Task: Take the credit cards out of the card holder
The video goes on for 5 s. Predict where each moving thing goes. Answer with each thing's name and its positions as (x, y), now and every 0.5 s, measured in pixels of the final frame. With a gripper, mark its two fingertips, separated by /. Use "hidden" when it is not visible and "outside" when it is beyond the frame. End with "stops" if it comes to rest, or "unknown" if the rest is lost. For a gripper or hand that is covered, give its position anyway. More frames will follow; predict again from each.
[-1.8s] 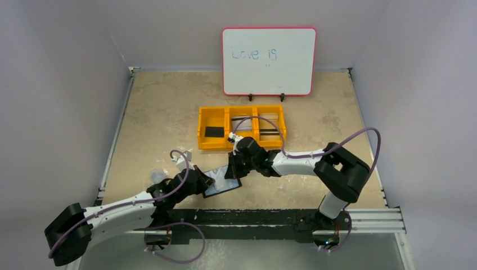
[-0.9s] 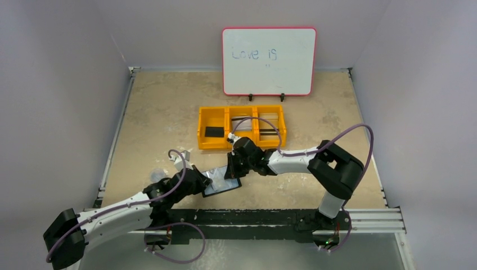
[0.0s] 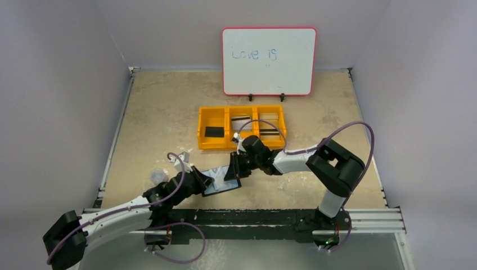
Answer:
robot's right gripper: (225, 179)/(227, 178) (225, 177)/(228, 177) (223, 174)/(225, 174) (221, 165)/(224, 165) (221, 168)/(222, 168) (224, 168)/(224, 168) (226, 167)/(226, 167) stops

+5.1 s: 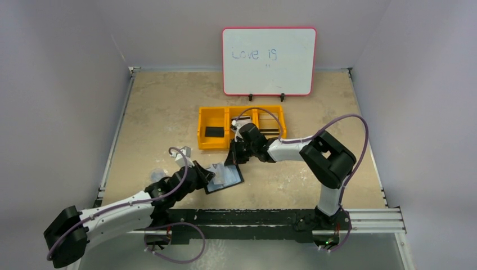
silver credit card: (214, 175) (209, 173) (213, 160) (218, 149) (223, 145) (225, 146) (226, 146) (226, 147) (234, 131) (242, 121) hidden
robot's left gripper: (213, 173)/(213, 173) (205, 172)/(205, 172) (209, 159)/(209, 159) (214, 148)/(214, 148) (218, 146)/(218, 146) (222, 148)/(222, 147) (222, 146)/(222, 146) (219, 146)/(220, 146) (207, 148)/(215, 146) (196, 155)/(209, 151) (190, 157)/(203, 152)
robot's right gripper: (226, 163)/(226, 163) (227, 159)/(230, 158) (228, 150)/(237, 149) (232, 143)/(238, 140) (227, 148)/(230, 145) (228, 142)/(230, 140) (229, 142)/(229, 141) (229, 143)/(229, 143) (235, 131)/(235, 131) (247, 117)/(247, 117) (242, 116)/(242, 116)

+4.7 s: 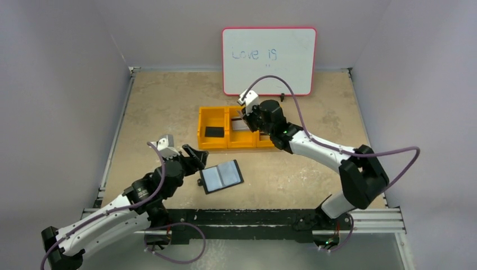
robot's left gripper: (193, 156)/(206, 152) (186, 156)/(200, 151) (177, 155)/(190, 149) (174, 156)/(188, 150) (175, 156)/(189, 151) (186, 161)/(202, 155) (190, 177)/(204, 170) (193, 183)/(204, 178) (198, 182)/(200, 181) stops
robot's right gripper: (244, 116)/(244, 116) (242, 117)/(242, 117) (241, 115)/(241, 115) (240, 117)/(241, 115) (238, 120)/(240, 115) (231, 130)/(237, 127) (227, 172)/(232, 170) (227, 173)/(233, 172) (228, 171)/(235, 169) (226, 173)/(230, 172) (214, 178)/(217, 176)

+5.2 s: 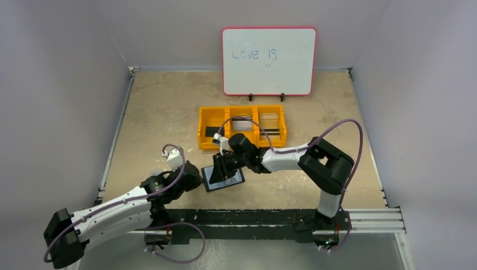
robot's left gripper: (198, 177)/(200, 176) (193, 172)/(200, 169) (213, 166)/(221, 163) (217, 169)/(225, 166) (216, 174)/(224, 171) (219, 175)/(225, 172) (220, 175)/(224, 172) (219, 174)/(220, 174) (218, 175)/(219, 175) stops
robot's right gripper: (209, 182)/(213, 180) (216, 162)/(220, 160) (234, 168)/(238, 167) (233, 172)/(237, 172) (234, 172)/(235, 172) (235, 173)/(235, 173) (233, 174)/(233, 174) (231, 174)/(231, 174) stops

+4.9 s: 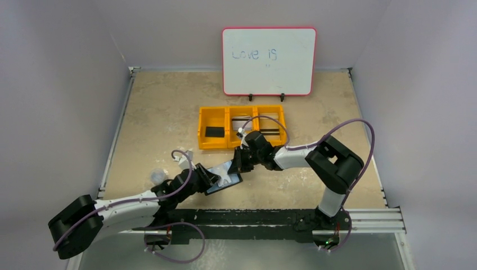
silver credit card: (224, 176) (223, 176) (222, 177) (222, 177) (221, 177) (220, 177) (219, 177) (219, 178) (218, 178) (216, 178) (209, 179)
robot's left gripper: (217, 178)/(220, 176) (217, 177)/(217, 177) (216, 177)/(217, 177) (215, 178)/(216, 177) (216, 177)/(216, 177) (215, 177)/(215, 177) (214, 177)/(214, 177) (214, 177)/(214, 177) (214, 178)/(214, 177) (211, 178)/(212, 178) (205, 179)/(205, 179)
robot's right gripper: (229, 172)/(229, 172) (229, 172)/(229, 172) (226, 172)/(229, 171) (224, 169)/(228, 168) (223, 168)/(227, 168) (226, 167)/(226, 167) (221, 160)/(223, 160) (224, 164)/(224, 164) (224, 167)/(224, 167) stops

